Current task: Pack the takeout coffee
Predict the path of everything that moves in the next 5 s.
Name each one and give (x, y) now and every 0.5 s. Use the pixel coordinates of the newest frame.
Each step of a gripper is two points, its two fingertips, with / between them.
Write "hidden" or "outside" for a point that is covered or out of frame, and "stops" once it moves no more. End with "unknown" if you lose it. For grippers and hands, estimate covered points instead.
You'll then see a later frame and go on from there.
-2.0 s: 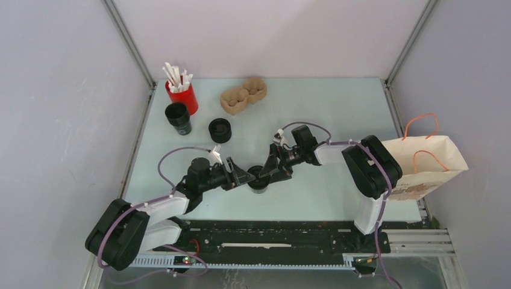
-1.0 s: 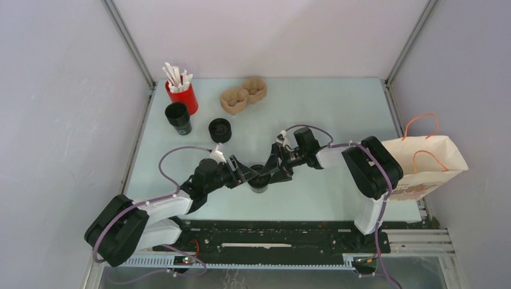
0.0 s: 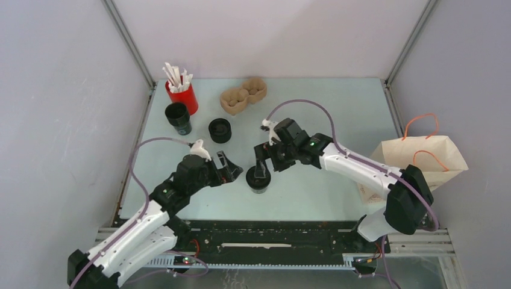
black lidded coffee cup: (258, 179) (258, 179) (260, 177) (264, 173) (301, 144) (322, 123) (321, 118) stops
robot's left gripper: (224, 172)/(240, 168) (214, 181)/(231, 175) (213, 181)/(230, 176) (213, 182)/(230, 176) (213, 182)/(230, 176) (212, 184)/(230, 179) (207, 178)/(226, 173) (206, 161)/(227, 159) (222, 110)/(243, 111) (238, 97)/(255, 99) (239, 104)/(250, 104)
robot's right gripper: (257, 175)/(274, 167) (251, 183)/(267, 167) (253, 182)/(266, 169) (258, 173)/(272, 163) (298, 138)/(315, 135) (318, 112)/(334, 113) (316, 115)/(335, 115) (316, 105)/(338, 106) (288, 162)/(308, 159) (292, 160)/(310, 158) (292, 159)/(309, 158)

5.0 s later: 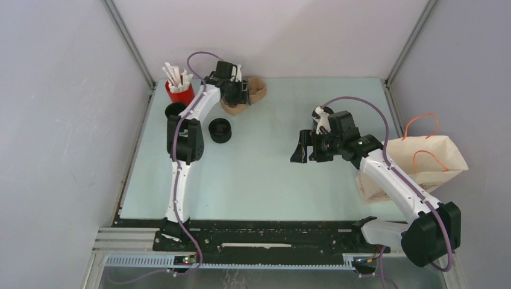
robot's left gripper: (239, 104)/(250, 103) (243, 101)/(250, 100) (243, 102)/(248, 101) (245, 100)/(247, 100) (243, 98)/(245, 98) (247, 85)/(247, 85) (233, 85)/(248, 86) (241, 99)/(253, 99) (241, 104)/(253, 103) (245, 103)/(248, 103) (244, 105)/(247, 104)

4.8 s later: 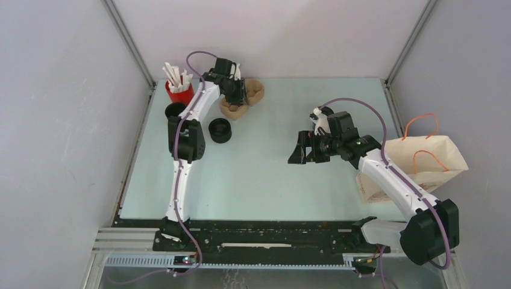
brown pulp cup carrier: (242, 97) (241, 97) (239, 97) (240, 97) (238, 90) (241, 76) (232, 100) (245, 138) (247, 148) stops
robot's left gripper: (243, 104)/(248, 103) (245, 104)/(246, 104) (243, 101)/(245, 101) (241, 98)/(242, 98) (244, 96)/(244, 96) (246, 87)/(246, 87) (229, 112)/(229, 112) (239, 154)/(239, 154) (242, 162)/(242, 162) stops
robot's right gripper: (289, 161)/(305, 159) (289, 160)/(305, 159) (289, 160)/(304, 159) (289, 160)/(304, 159) (289, 160)/(304, 159) (289, 160)/(304, 159) (293, 161)/(311, 158) (304, 153)/(324, 151) (272, 139)/(290, 143) (259, 135)/(278, 135) (262, 138)/(265, 137)

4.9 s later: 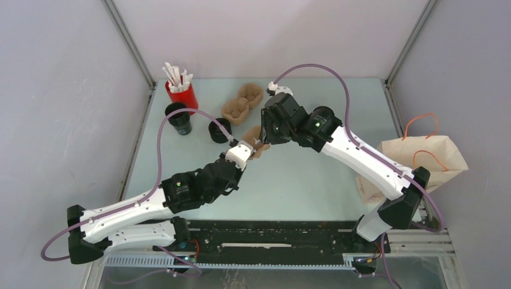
brown pulp cup carrier: (245, 148) (241, 150) (238, 152) (233, 153) (228, 151) (222, 150) (212, 149) (202, 148) (191, 148) (186, 149) (182, 153)
paper bag with orange handles: (412, 168) (412, 168) (412, 168) (412, 168) (412, 168) (412, 168) (412, 168) (412, 168) (412, 168) (410, 167) (363, 151)
robot's left gripper: (242, 166)/(242, 166) (235, 163)/(249, 171) (230, 157)/(243, 153) (230, 157)/(239, 150) (230, 155)/(238, 149) (216, 152)/(224, 147) (193, 150)/(202, 146) (189, 150)/(198, 147) (186, 150)/(195, 147) (181, 151)/(190, 148) (177, 154)/(186, 152)
robot's right gripper: (261, 137)/(270, 136) (262, 139)/(262, 139) (262, 138)/(262, 138) (258, 140)/(258, 140) (254, 141)/(254, 141) (260, 142)/(280, 132) (399, 138)/(423, 152) (406, 129)/(425, 148) (414, 138)/(429, 160) (431, 137)/(432, 139) (356, 120)/(356, 120)

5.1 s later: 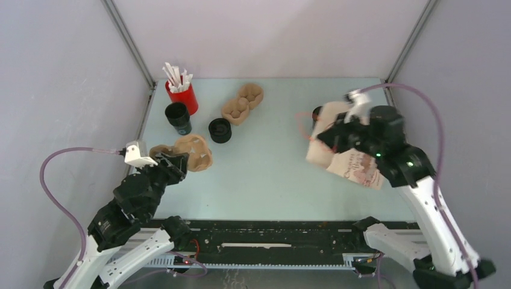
brown pulp cup carrier: (181, 154) (202, 167) (235, 181) (268, 195) (282, 192) (286, 184) (285, 181) (283, 178) stops
paper bag with orange handles: (349, 147) (300, 169) (298, 173) (296, 178) (296, 180) (295, 180) (288, 175) (280, 170) (277, 167) stops
robot's left gripper: (178, 155)/(186, 153) (202, 162)/(208, 165) (247, 177)/(248, 185) (274, 190)/(273, 199) (279, 184)/(281, 191) (286, 173)/(289, 180) (283, 169)/(289, 175) (278, 164)/(286, 169) stops
robot's right gripper: (318, 135)/(318, 135) (271, 173)/(271, 173) (279, 165)/(279, 165) (283, 169)/(283, 169) (285, 171)/(285, 171) (288, 175)/(288, 175) (286, 174)/(286, 174) (283, 172)/(283, 172) (280, 170)/(280, 170) stops

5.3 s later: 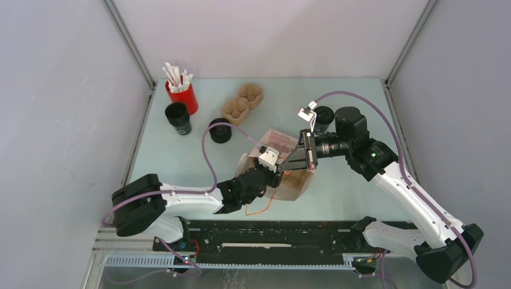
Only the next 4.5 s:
brown pulp cup carrier: (279, 176) (282, 174) (285, 173) (286, 172) (286, 172) (286, 170) (287, 168) hidden hidden (267, 172)
paper bag with orange handles: (276, 166) (283, 168) (286, 171) (286, 172) (285, 170) (285, 168) (268, 164) (235, 160) (258, 160) (273, 160)
robot's left gripper: (276, 161)/(284, 165) (273, 160)/(287, 167) (271, 165)/(283, 172) (275, 172)/(286, 175) (266, 174)/(277, 179) (236, 189)/(249, 188) (248, 192)/(248, 192) (265, 112)/(265, 112) (254, 145)/(254, 145) (242, 156)/(242, 156)
robot's right gripper: (278, 168)/(278, 168) (278, 169)/(278, 169) (277, 171)/(277, 171) (276, 170)/(276, 170) (272, 169)/(272, 169) (272, 163)/(272, 163) (279, 155)/(279, 155) (297, 135)/(297, 135) (299, 138)/(299, 138) (286, 154)/(286, 154)

